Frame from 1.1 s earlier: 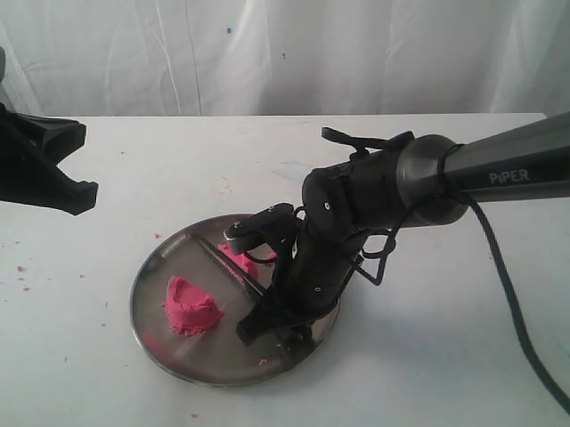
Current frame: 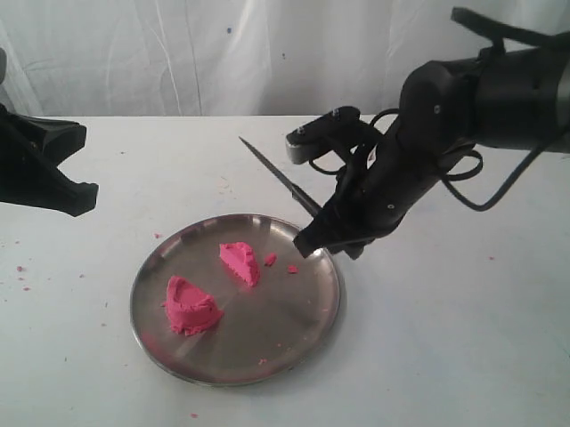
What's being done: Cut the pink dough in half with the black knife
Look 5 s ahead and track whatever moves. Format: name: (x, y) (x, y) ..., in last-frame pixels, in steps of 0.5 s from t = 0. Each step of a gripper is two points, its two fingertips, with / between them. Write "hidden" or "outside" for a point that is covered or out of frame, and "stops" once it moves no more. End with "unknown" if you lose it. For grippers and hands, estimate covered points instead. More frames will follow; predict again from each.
black knife: (301, 196) (296, 238) (283, 265) (278, 265) (278, 264) (276, 270) stops
robot's left gripper: (79, 132)/(83, 133) (79, 134)/(83, 135) (79, 134)/(83, 135) (80, 135)/(84, 136) (80, 135)/(84, 136) (80, 135)/(84, 136) (80, 135)/(84, 136) (80, 135)/(84, 136) (80, 136)/(84, 137) (83, 143)/(87, 144) (90, 164)/(94, 165)
robot's right gripper: (325, 250)/(338, 242) (319, 294)/(332, 288) (300, 317)/(312, 311) (298, 306)/(310, 300) (298, 314)/(312, 307) (291, 311)/(314, 300) (319, 245)/(341, 231) (436, 220)/(446, 218) (488, 163)/(488, 163) outside outside

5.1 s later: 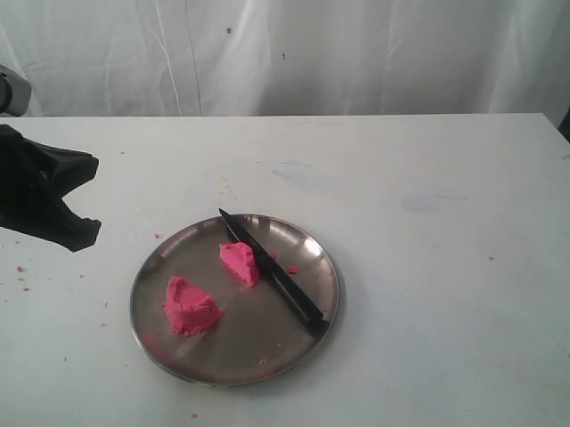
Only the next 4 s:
robot's left gripper: (90, 164)/(94, 165) (90, 163)/(94, 165) (90, 163)/(94, 165) (39, 137)/(44, 138) outside outside outside outside outside

